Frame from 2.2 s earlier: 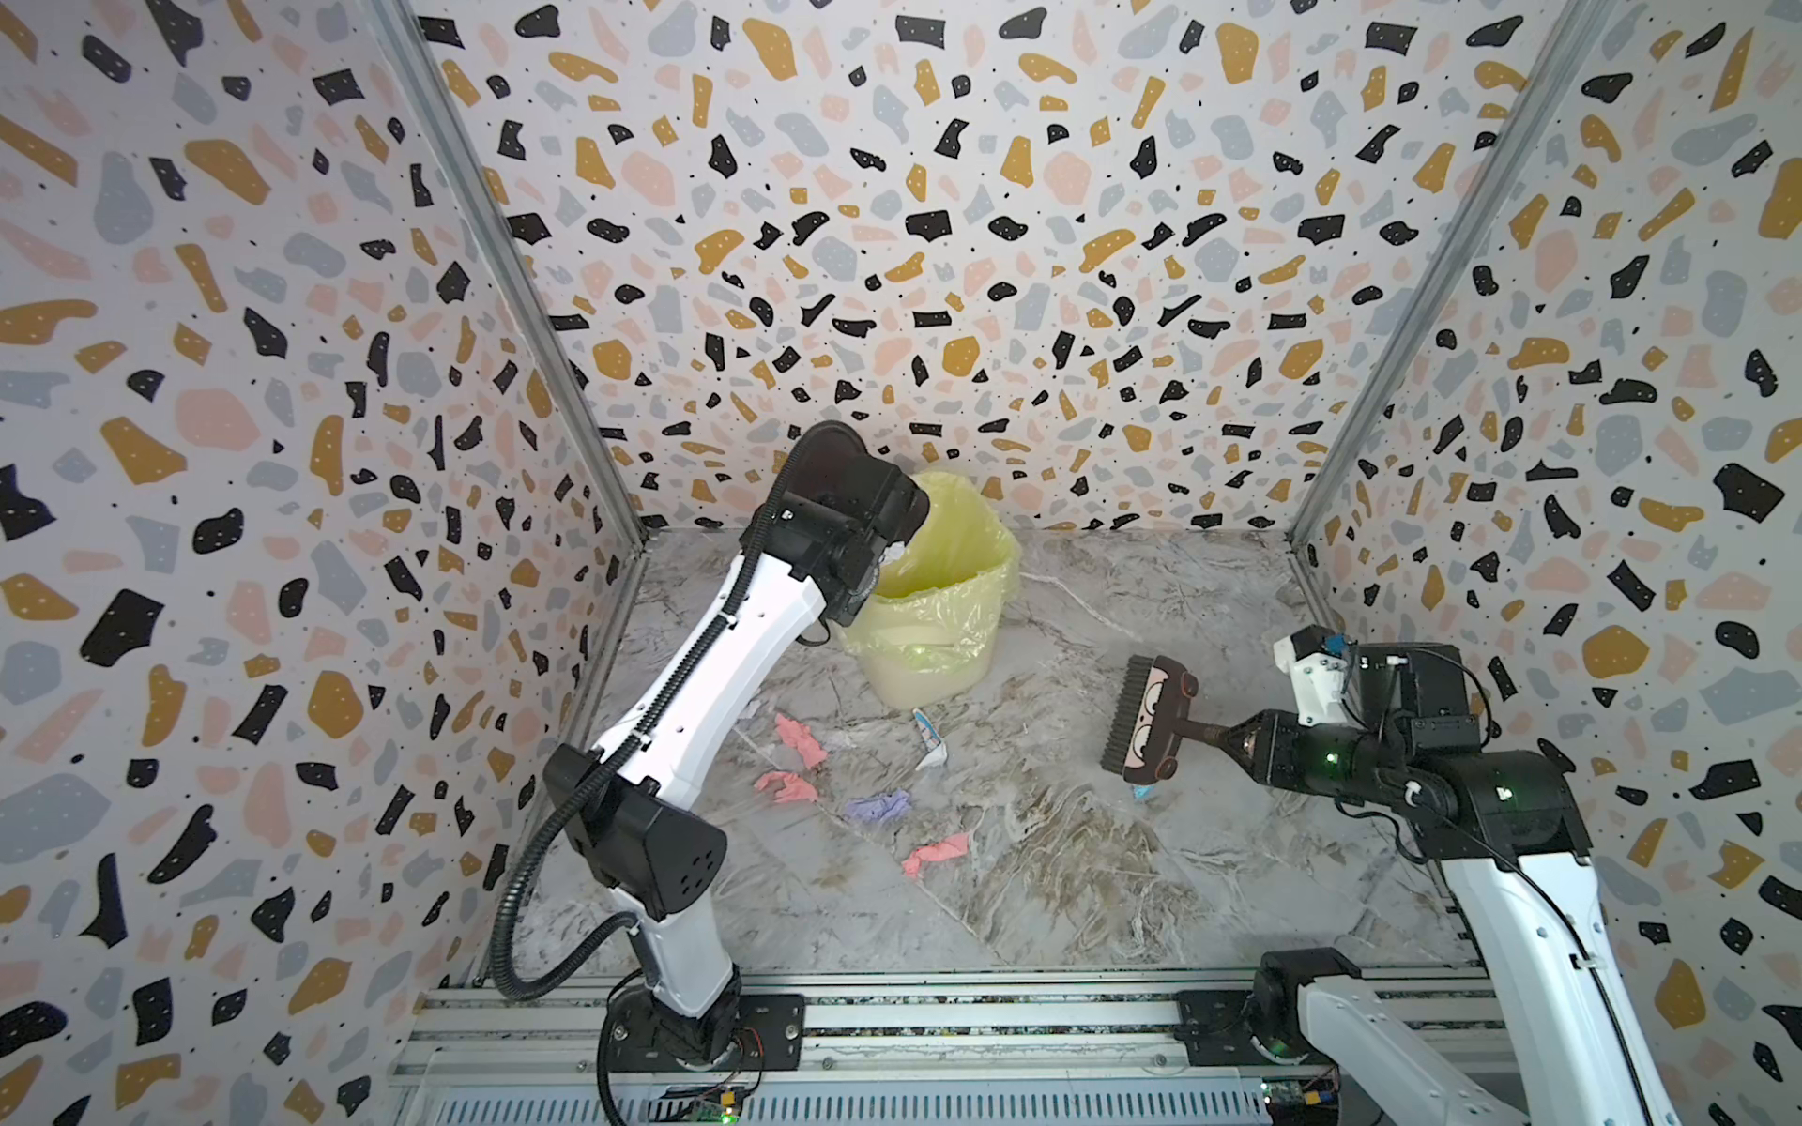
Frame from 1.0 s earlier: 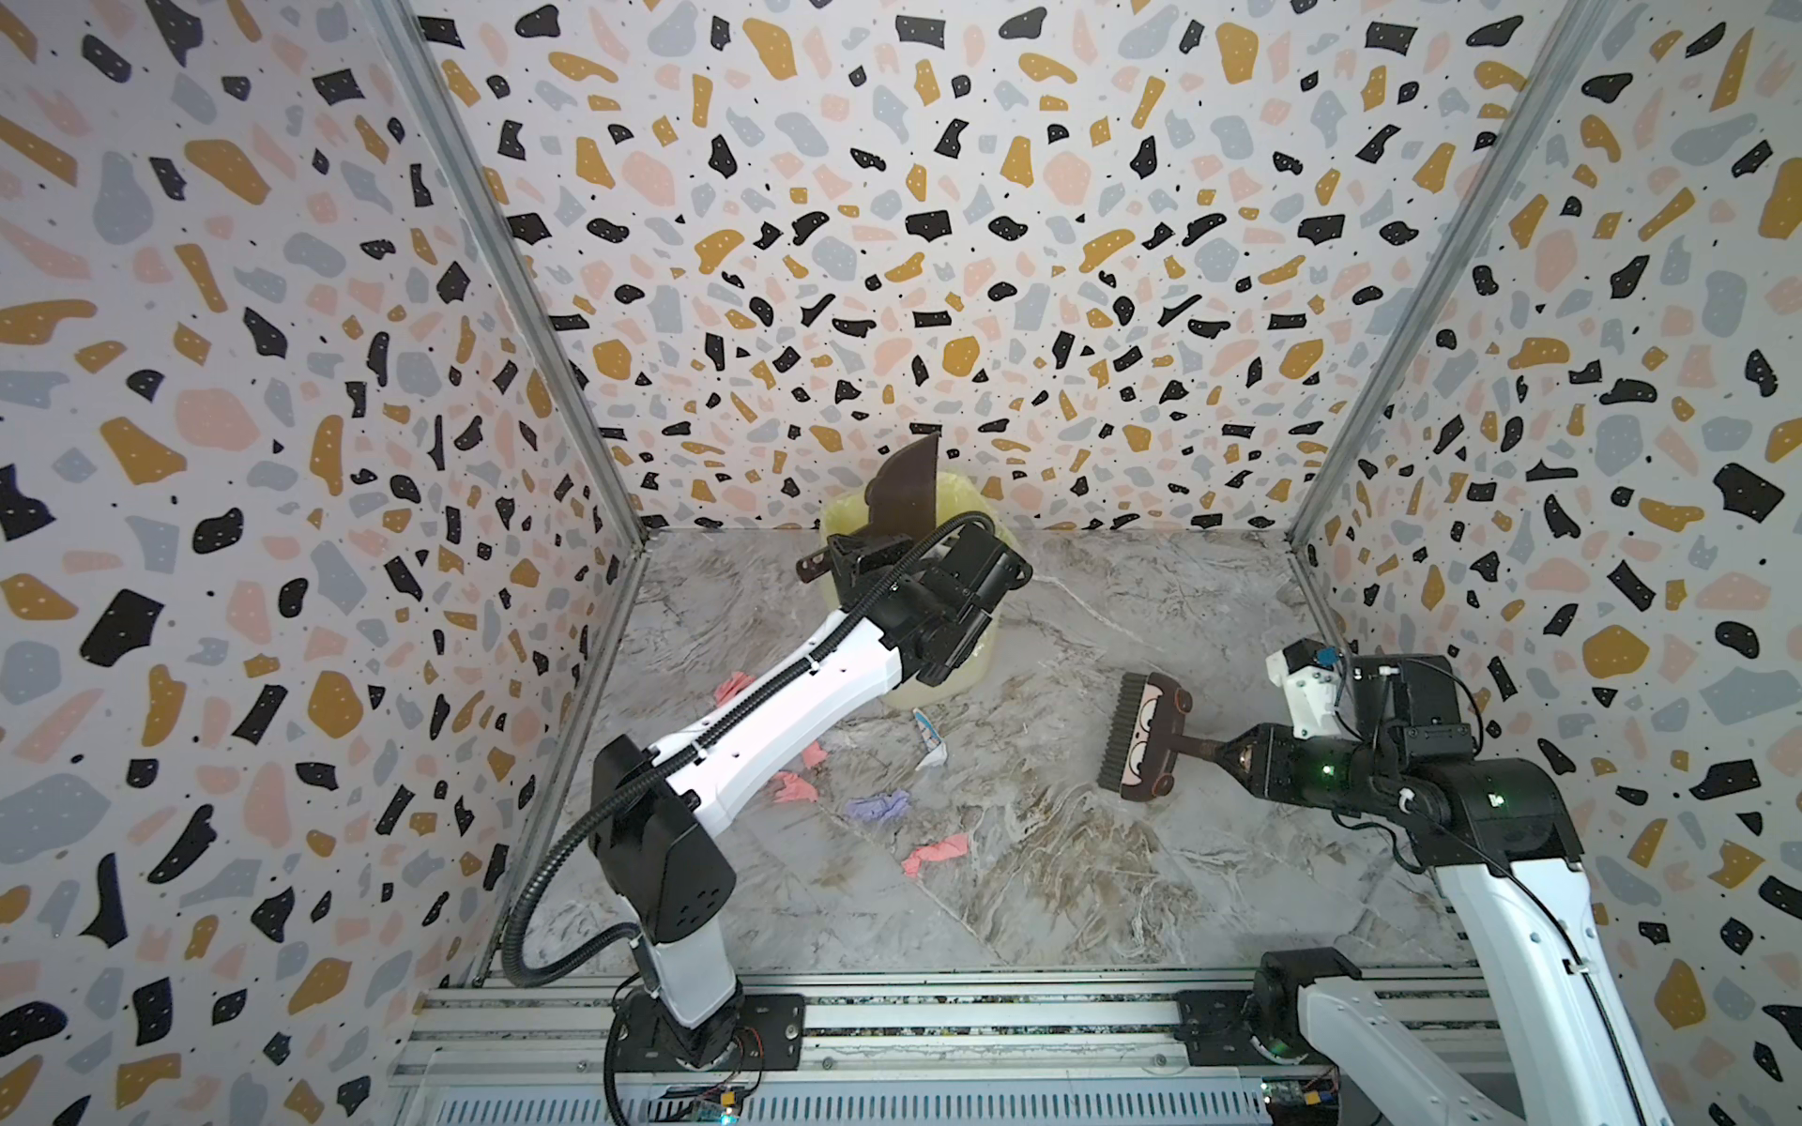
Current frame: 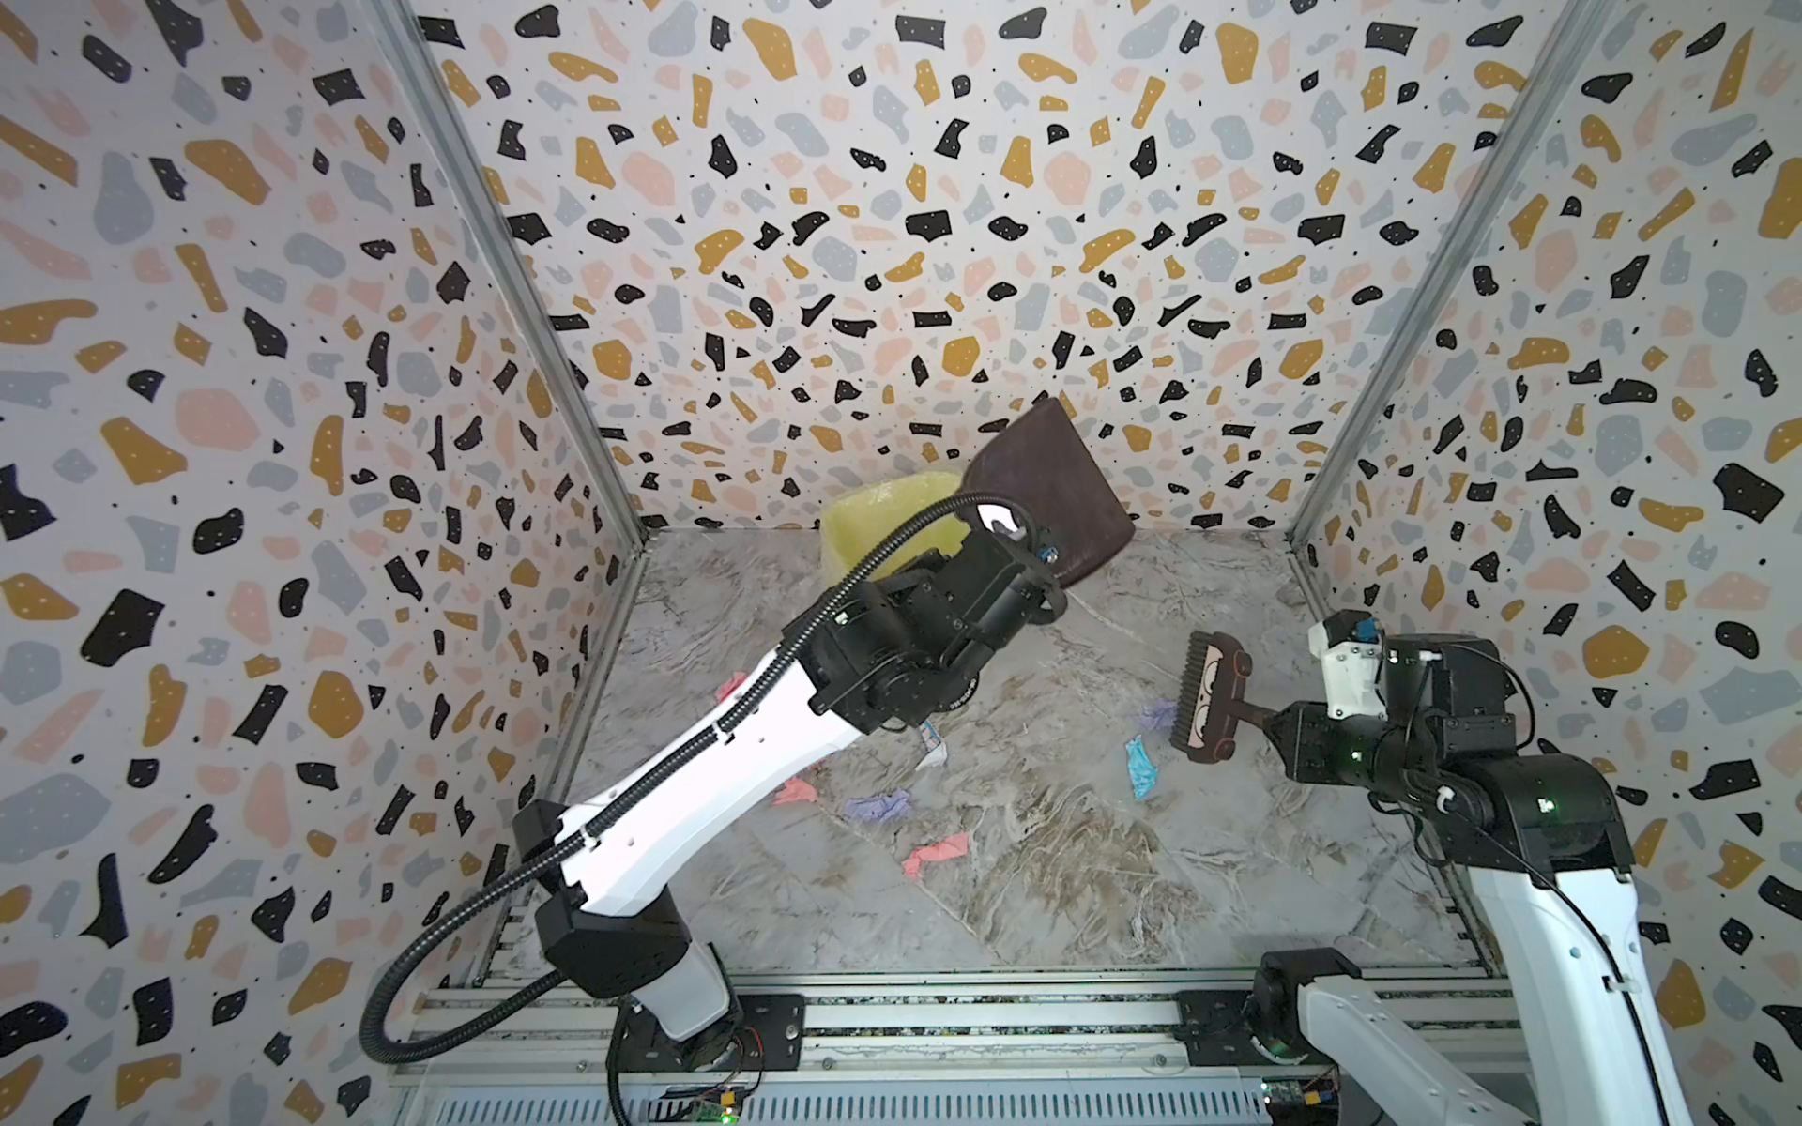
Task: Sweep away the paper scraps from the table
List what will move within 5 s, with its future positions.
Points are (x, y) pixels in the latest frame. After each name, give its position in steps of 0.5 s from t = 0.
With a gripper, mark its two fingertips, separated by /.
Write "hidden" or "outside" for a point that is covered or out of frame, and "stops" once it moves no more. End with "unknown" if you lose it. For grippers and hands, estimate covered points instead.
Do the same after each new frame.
dark brown dustpan: (1045, 498) (1068, 717) (1060, 795) (1057, 815) (1052, 827) (1050, 822) (1053, 816) (1056, 815) (1052, 803) (1034, 762) (1006, 699)
brown hand brush: (1222, 701) (1203, 697) (1187, 713) (1182, 725) (1159, 729) (1142, 724) (1104, 735) (1068, 752) (1120, 729) (1172, 682) (1161, 686)
robot's left gripper: (933, 571)/(948, 591) (972, 772)/(985, 793) (956, 849)/(968, 869) (963, 862)/(974, 882) (964, 869)/(976, 889) (958, 856)/(970, 875) (968, 852)/(979, 871) (967, 852)/(978, 871) (967, 841)/(979, 860) (940, 817)/(955, 836) (915, 778)/(934, 795)
robot's right gripper: (1262, 717)/(1279, 719) (1236, 713)/(1253, 713) (1180, 723)/(1197, 721) (1178, 739)/(1195, 737) (1152, 739)/(1169, 736) (1137, 728)/(1153, 723) (1118, 731)/(1133, 725) (1064, 760)/(1077, 752) (1126, 731)/(1142, 726) (1196, 692)/(1212, 692) (1192, 688)/(1207, 688)

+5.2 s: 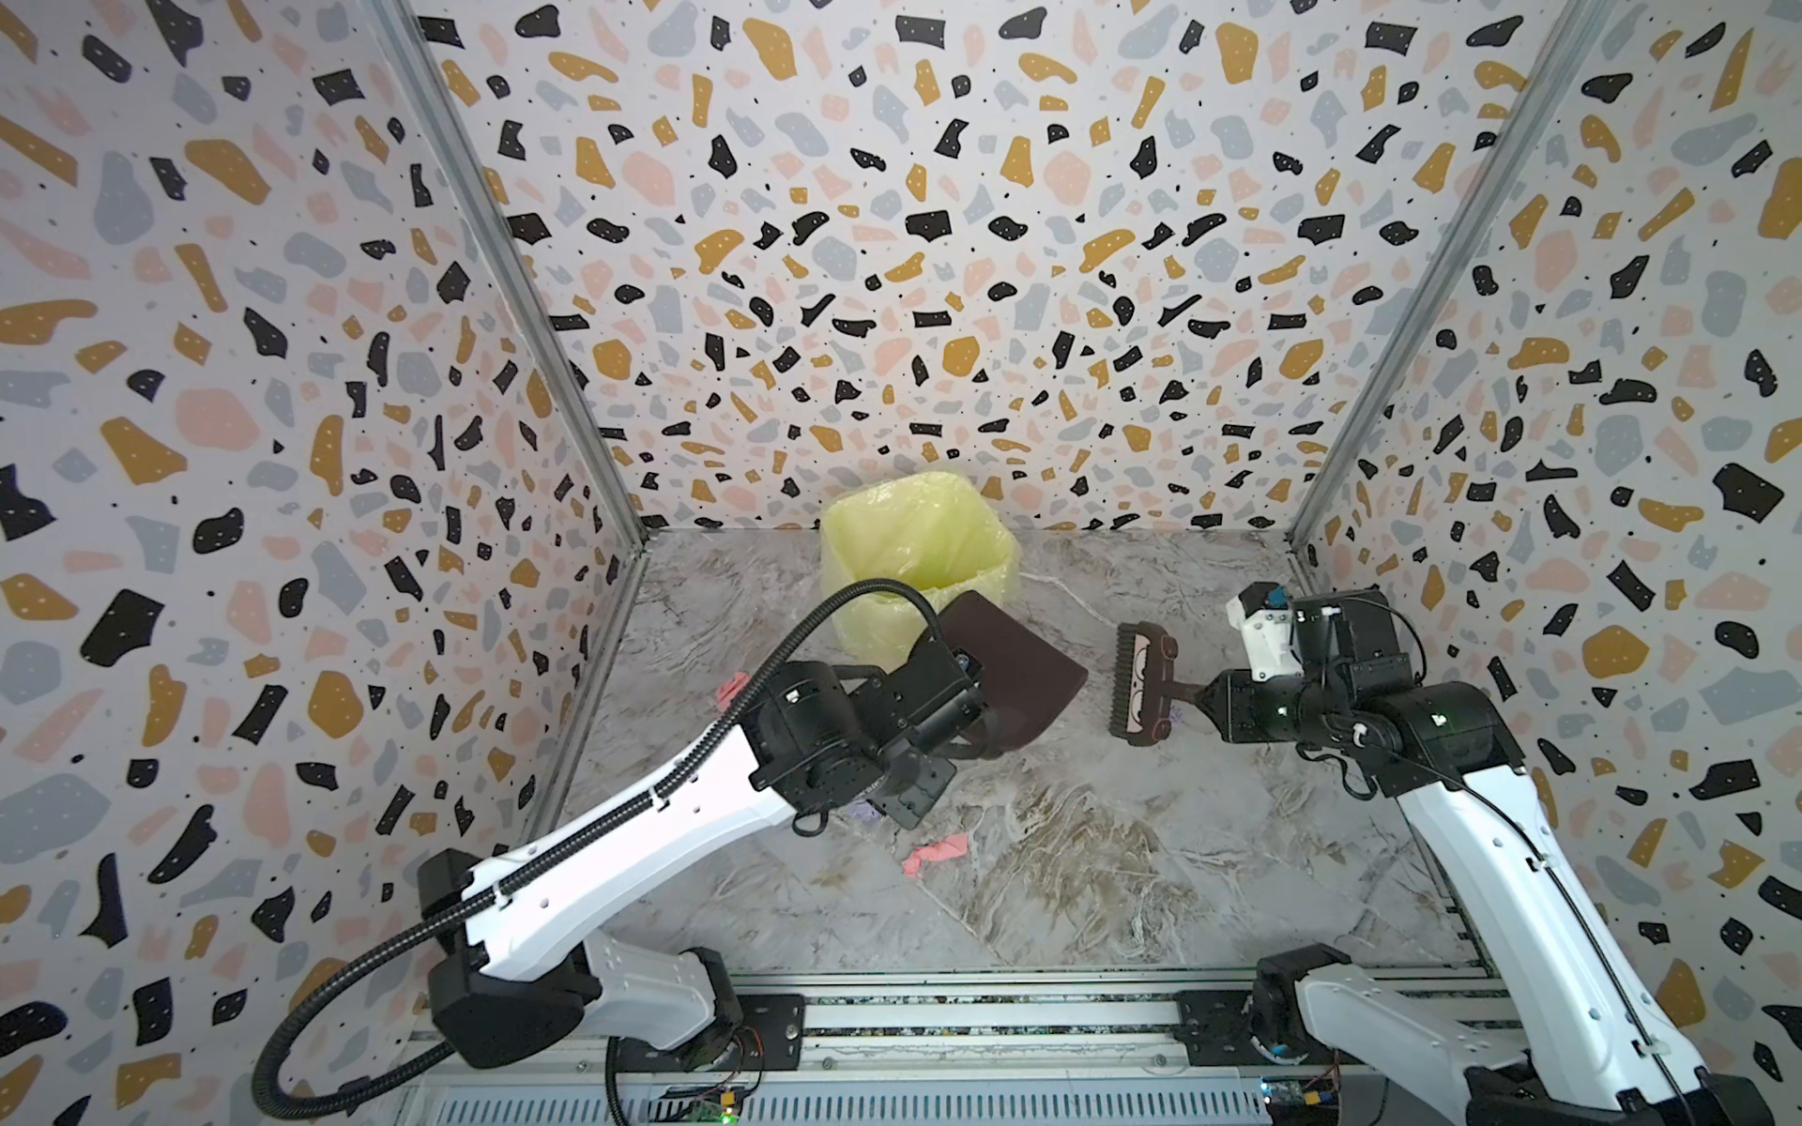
dark brown dustpan: (997, 678) (922, 601) (849, 540) (828, 511) (845, 500) (855, 483) (903, 506) (906, 499) (967, 505) (1045, 517) (1062, 679)
brown hand brush: (1157, 687) (1156, 689) (1148, 691) (1141, 701) (1140, 717) (1142, 728) (1145, 734) (1148, 732) (1183, 702) (1225, 664) (1237, 665)
robot's left gripper: (901, 758)/(921, 774) (842, 692)/(865, 702) (788, 634)/(812, 640) (785, 586)/(807, 592) (778, 573)/(799, 585) (791, 561)/(807, 576) (837, 559)/(842, 578) (844, 529)/(844, 549) (842, 511)/(849, 530) (946, 584)/(962, 602) (975, 740)/(990, 758)
robot's right gripper: (1193, 689)/(1208, 690) (1199, 694)/(1214, 694) (1192, 695)/(1205, 696) (1185, 699)/(1199, 699) (1185, 713)/(1198, 713) (1184, 723)/(1198, 723) (1186, 727)/(1199, 728) (1189, 728)/(1203, 728) (1199, 722)/(1213, 723) (1251, 670)/(1269, 670) (1240, 670)/(1257, 668)

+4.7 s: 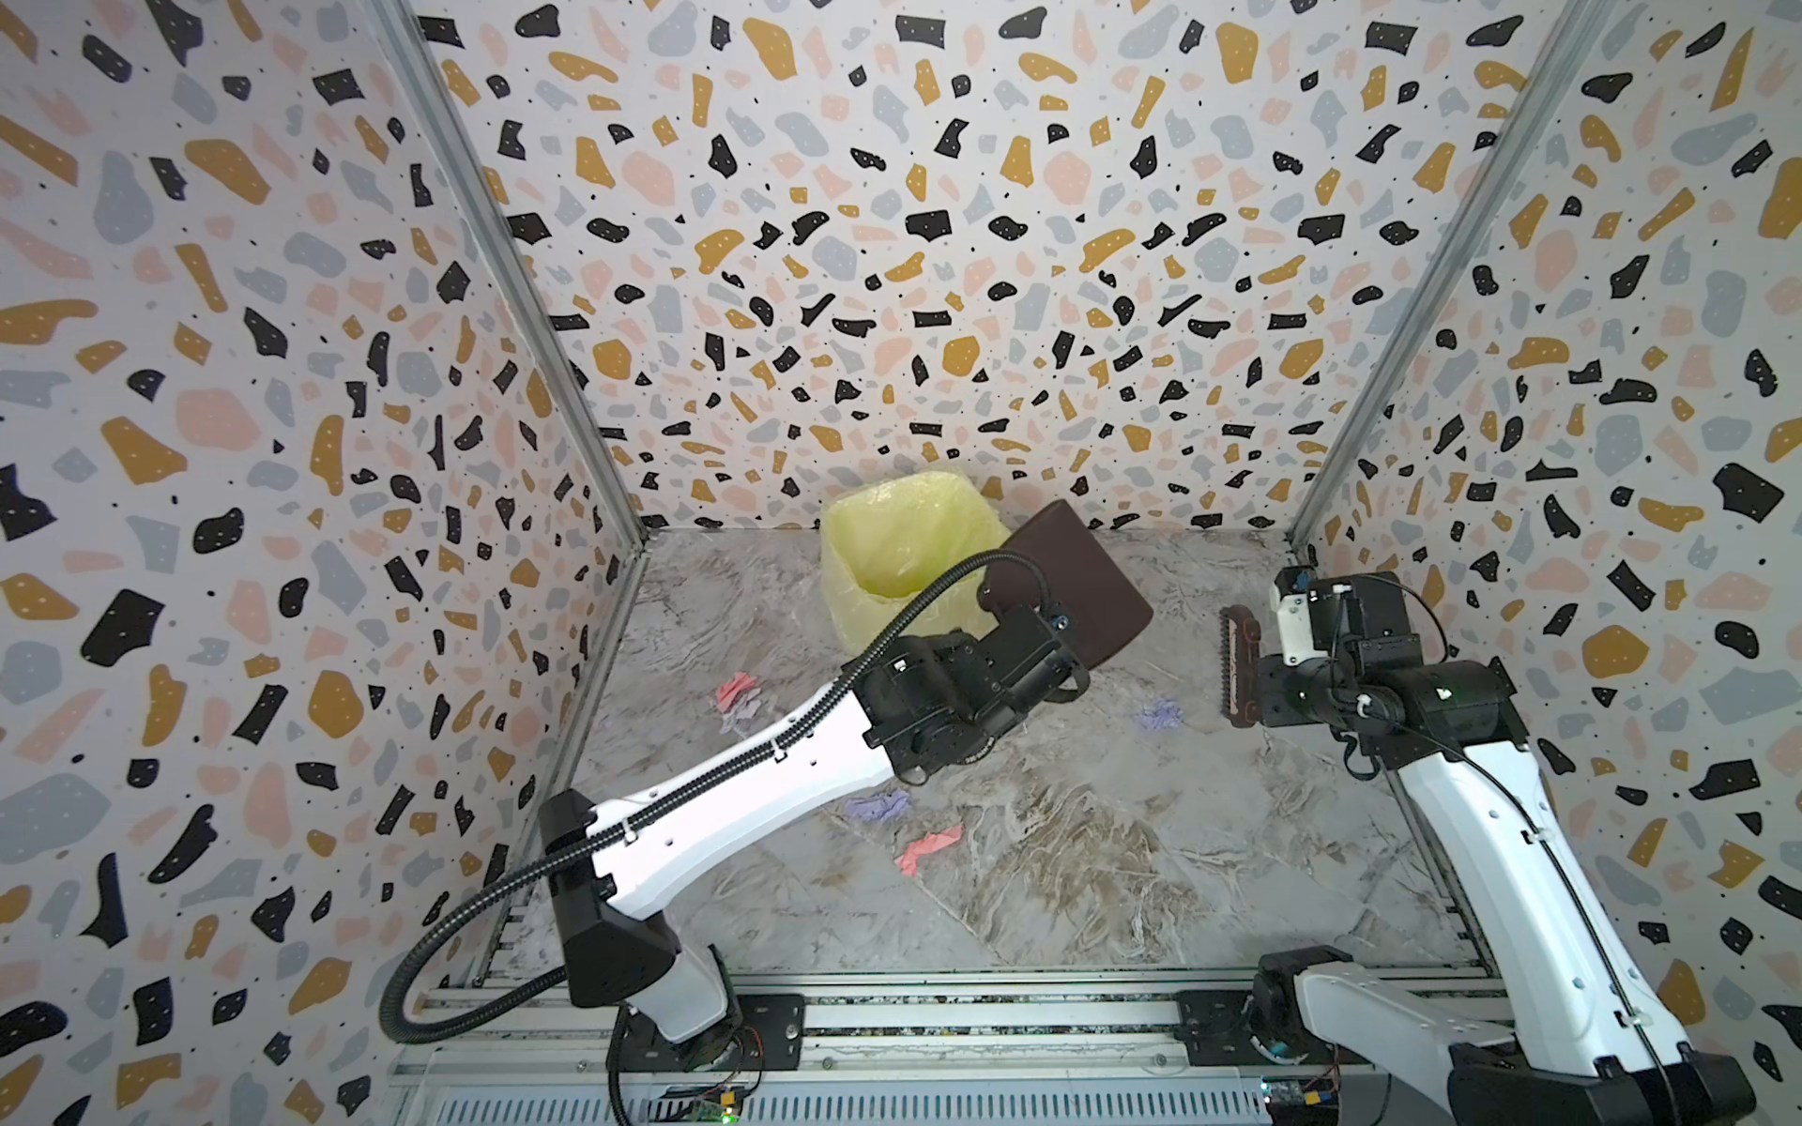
dark brown dustpan: (1062, 591) (1064, 711) (1070, 764) (1076, 779) (1070, 774) (1074, 768) (1075, 760) (1074, 751) (1075, 739) (1083, 720) (1053, 692)
brown hand brush: (1247, 667) (1224, 669) (1194, 680) (1169, 679) (1170, 676) (1149, 678) (1141, 676) (1142, 673) (1151, 668) (1188, 659) (1184, 662)
purple paper scrap: (1160, 715) (1158, 715) (1154, 715) (1136, 717) (1123, 718) (1117, 720) (1102, 723) (1081, 728) (1066, 728) (1071, 708) (1040, 682)
robot's left gripper: (964, 659)/(979, 678) (985, 781)/(999, 798) (994, 817)/(1007, 835) (993, 824)/(1006, 841) (994, 815)/(1007, 830) (994, 805)/(1007, 821) (993, 801)/(1006, 816) (992, 798)/(1005, 814) (995, 778)/(1008, 794) (987, 773)/(1002, 790) (961, 756)/(978, 773)
robot's right gripper: (1261, 674)/(1279, 673) (1227, 668)/(1243, 666) (1194, 677)/(1209, 673) (1157, 682)/(1171, 676) (1160, 662)/(1174, 656) (1144, 664)/(1158, 657) (1103, 685)/(1116, 677) (1105, 694)/(1119, 687) (1172, 654)/(1188, 650) (1216, 653)/(1232, 651) (1216, 656)/(1231, 655)

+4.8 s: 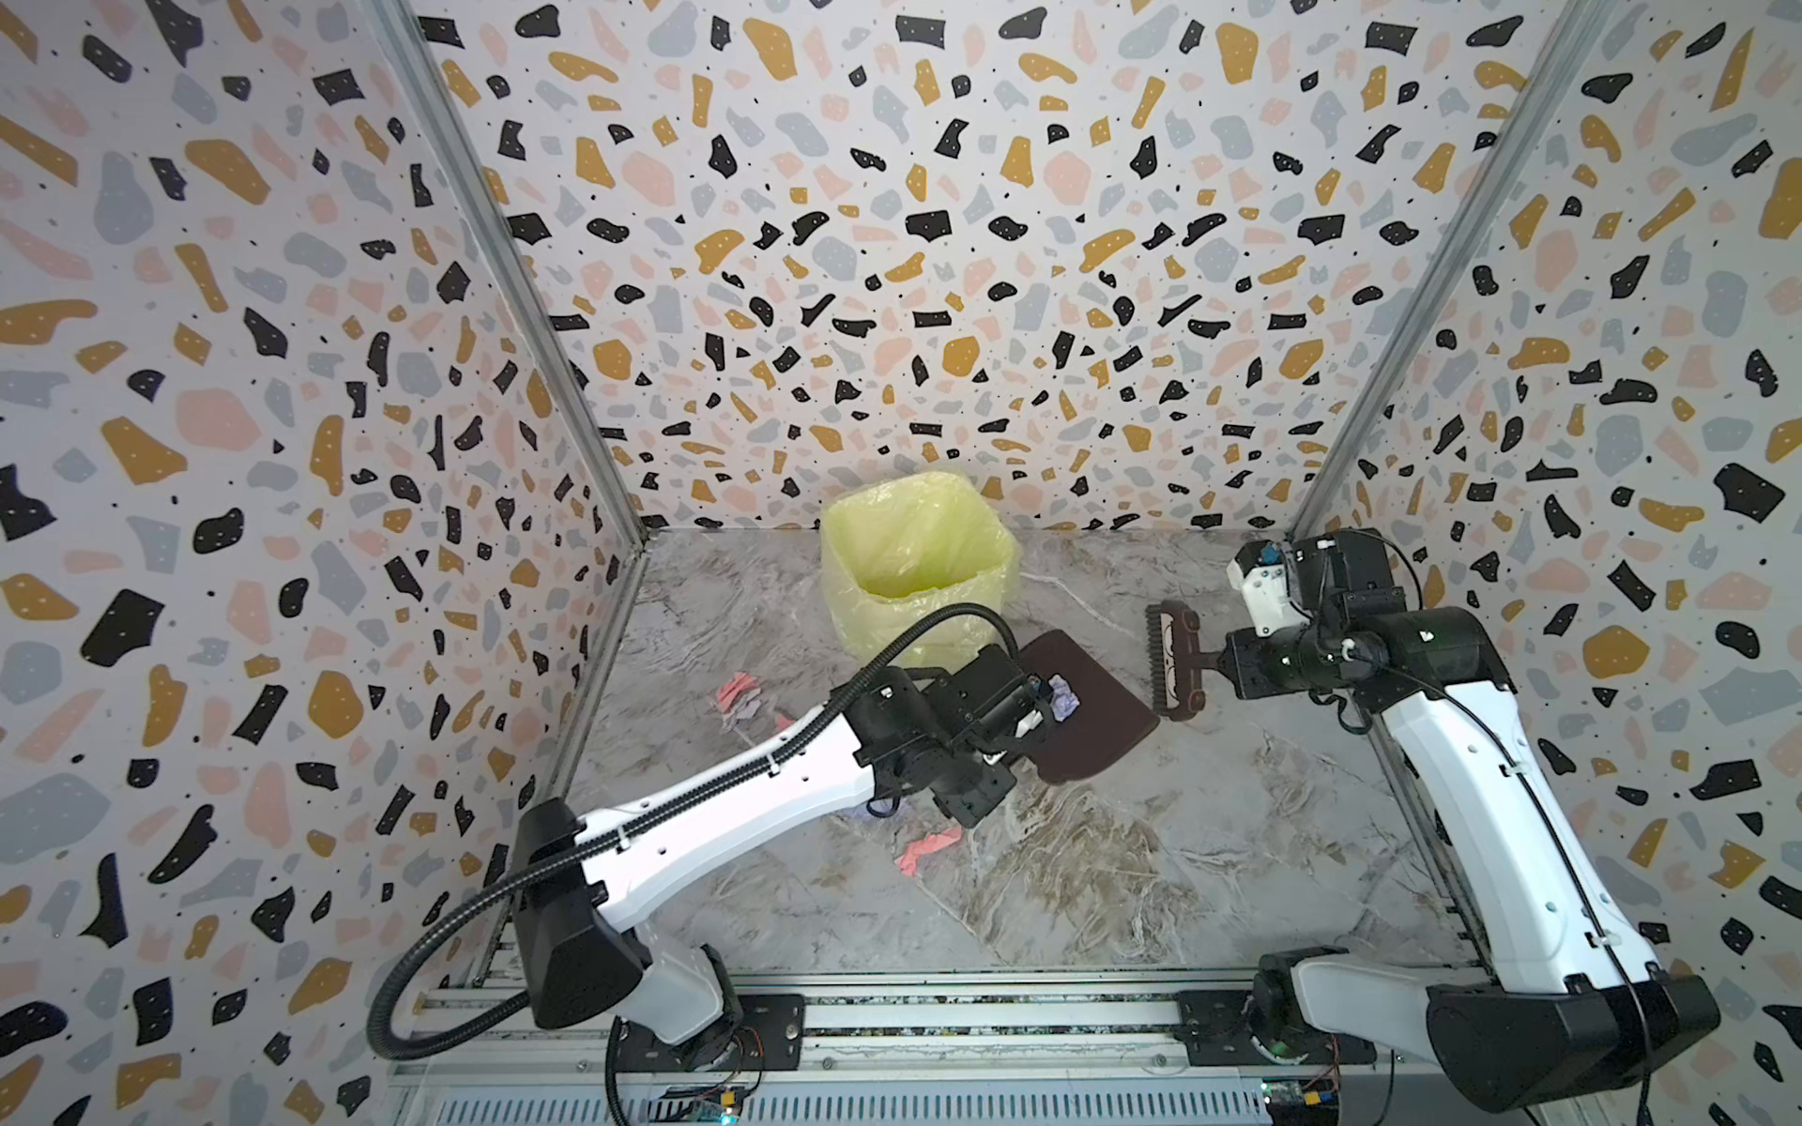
dark brown dustpan: (1070, 709) (1028, 667) (901, 595) (837, 546) (833, 520) (841, 494) (880, 490) (900, 473) (869, 476) (852, 529) (892, 598)
brown hand brush: (1185, 662) (1182, 662) (1164, 684) (1147, 716) (1140, 745) (1142, 756) (1143, 756) (1138, 754) (1062, 785) (961, 825) (972, 835)
purple paper scrap: (1059, 698) (1011, 659) (888, 586) hidden hidden hidden hidden hidden hidden hidden hidden
robot's left gripper: (972, 771)/(988, 788) (926, 743)/(944, 759) (813, 671)/(836, 680) (774, 644)/(797, 651) (773, 602)/(795, 612) (765, 571)/(783, 586) (817, 535)/(822, 555) (830, 526)/(833, 546) (797, 544)/(817, 559) (775, 649)/(799, 659) (813, 691)/(835, 703)
robot's right gripper: (1215, 656)/(1231, 654) (1215, 659)/(1230, 658) (1205, 672)/(1220, 671) (1191, 720)/(1204, 720) (1186, 740)/(1199, 740) (1192, 747)/(1206, 748) (1191, 747)/(1205, 748) (1192, 750)/(1205, 751) (1122, 771)/(1134, 770) (1002, 815)/(1011, 813) (1000, 829)/(1011, 829)

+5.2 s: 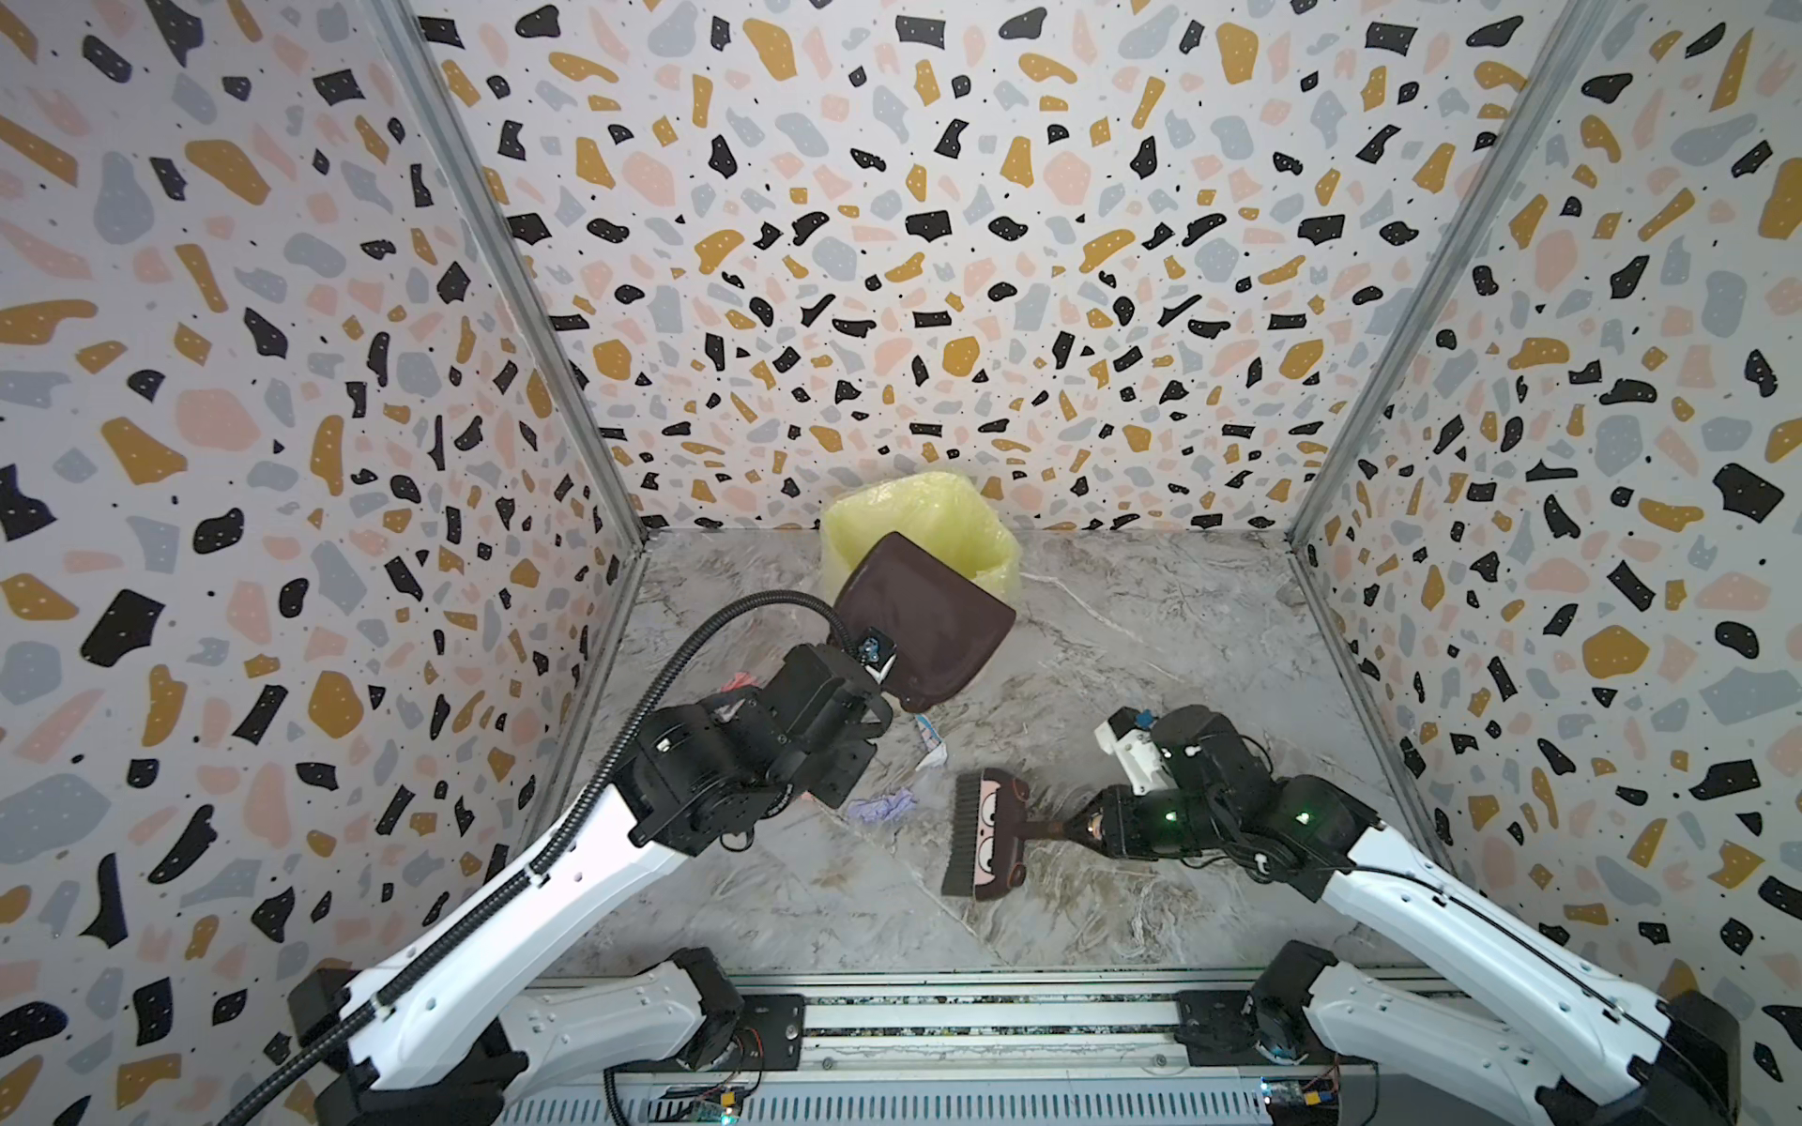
dark brown dustpan: (918, 625) (939, 688) (961, 791) (970, 845) (980, 860) (994, 859) (999, 859) (1000, 859) (1000, 859) (1000, 859) (1007, 833)
brown hand brush: (1002, 833) (1066, 779) (1130, 744) (1109, 729) (1085, 733) (1072, 739) (1041, 758) (1029, 778) (1057, 780) (1031, 811) (1066, 789)
pink paper scrap: hidden hidden (1031, 794) (1031, 798) (1031, 799) (1031, 799) (1028, 806) (1017, 830) (1014, 841) (996, 865) (999, 853)
robot's left gripper: (833, 717)/(853, 731) (862, 776)/(882, 790) (879, 869)/(897, 884) (884, 914)/(901, 930) (894, 922)/(910, 939) (907, 918)/(923, 936) stops
robot's right gripper: (1052, 821)/(1062, 822) (1121, 777)/(1132, 779) (1171, 731)/(1186, 733) (1113, 712)/(1129, 708) (1082, 722)/(1097, 716) (1066, 728)/(1080, 721) (1037, 745)/(1051, 736) (997, 784)/(1011, 774) (1053, 761)/(1067, 753) (1025, 806)/(1039, 797) (1082, 760)/(1098, 755)

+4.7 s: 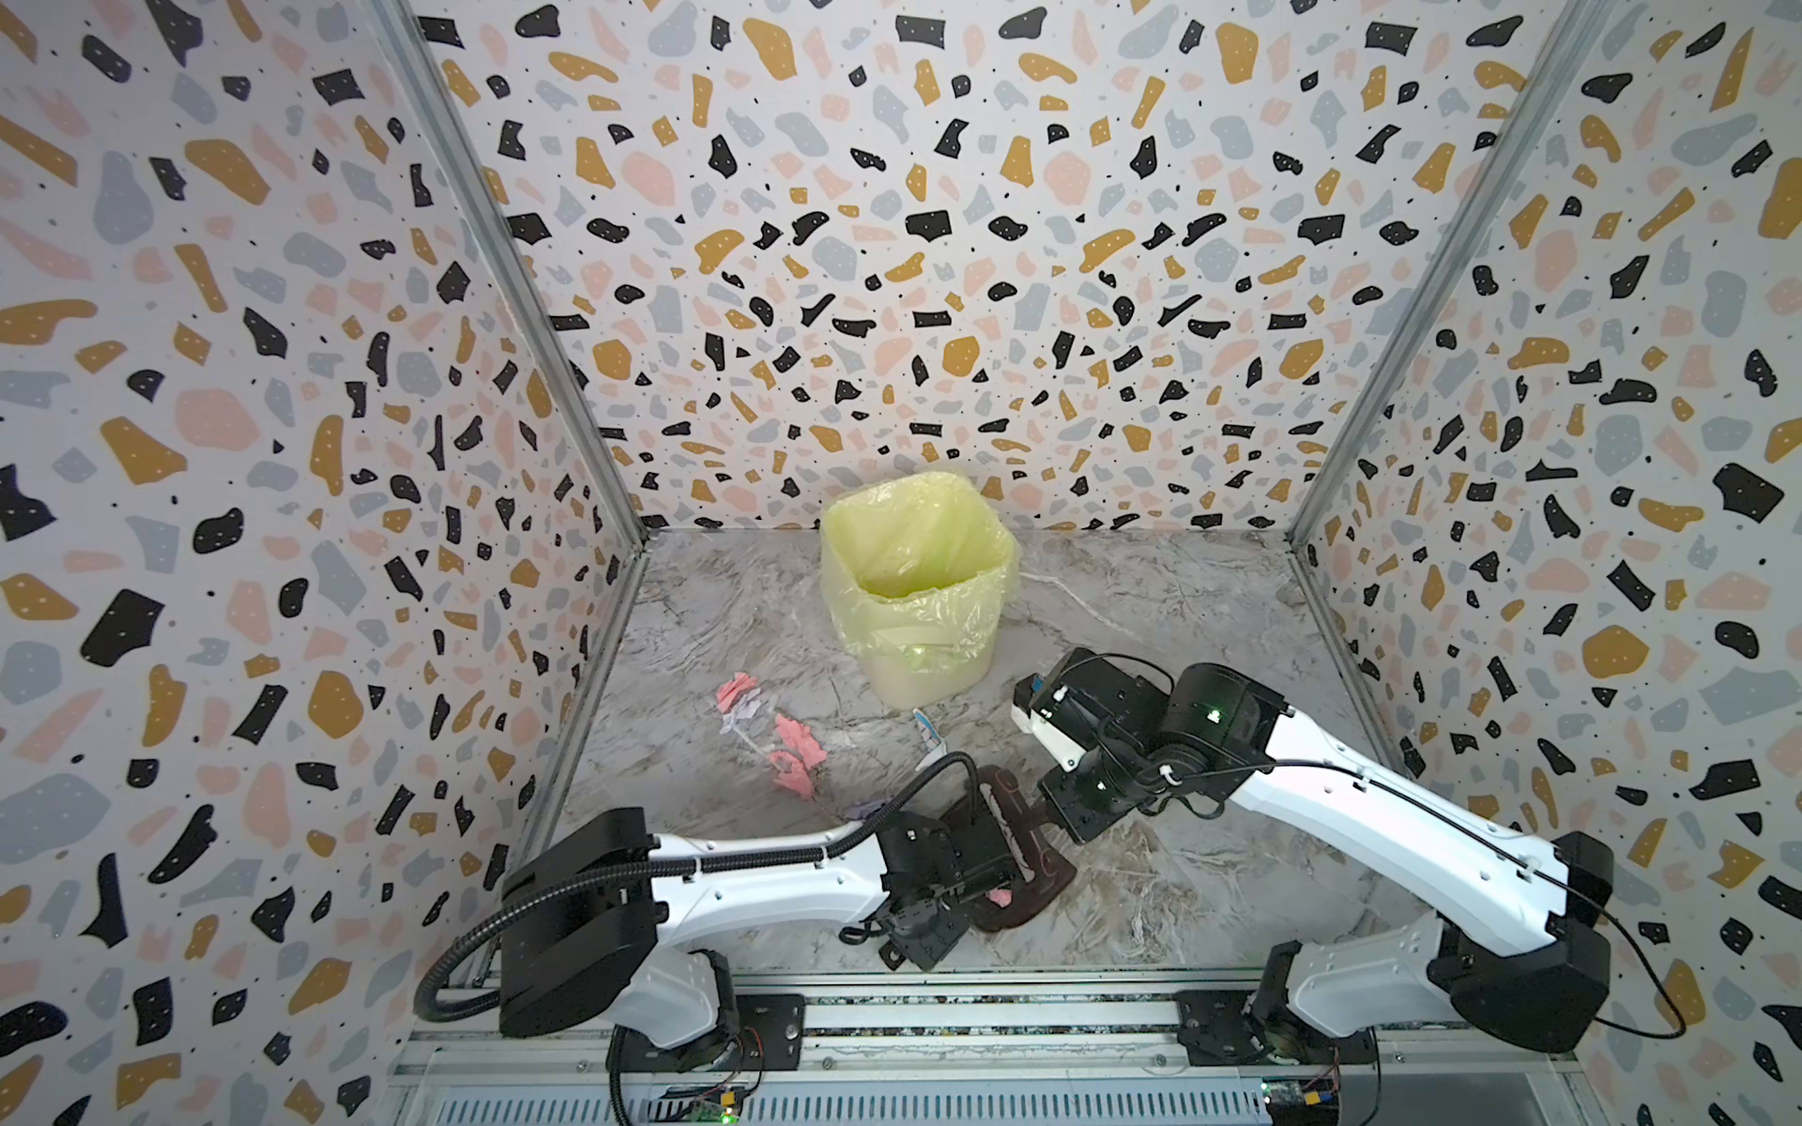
dark brown dustpan: (1000, 859) (1013, 816) (1025, 772) (1001, 694) (909, 614) (835, 558) (808, 524) (828, 500) (847, 476) (862, 469) (870, 464)
brown hand brush: (1019, 825) (1098, 765) (1171, 711) (1164, 719) (1156, 713) (1145, 716) (1137, 723) (1137, 738) (1137, 752) (1127, 753) (1121, 754)
pink paper scrap: (988, 875) (1006, 838) (1022, 798) (997, 719) (910, 636) (845, 584) (819, 557) hidden hidden hidden hidden
robot's left gripper: (913, 922)/(928, 939) (917, 904)/(932, 921) (932, 848)/(951, 865) (919, 788)/(941, 804) (835, 712)/(859, 720) (791, 651)/(815, 657) (756, 613)/(779, 621) (764, 569)/(784, 581) (784, 540)/(794, 559) (811, 512)/(814, 532) (803, 507)/(812, 527)
robot's right gripper: (1032, 804)/(1045, 796) (1123, 731)/(1139, 728) (1202, 709)/(1218, 709) (1208, 723)/(1223, 724) (1207, 715)/(1220, 716) (1198, 717)/(1211, 718) (1191, 724)/(1203, 725) (1192, 733)/(1204, 734) (1188, 743)/(1200, 746) (1187, 746)/(1199, 748) (1151, 755)/(1162, 756)

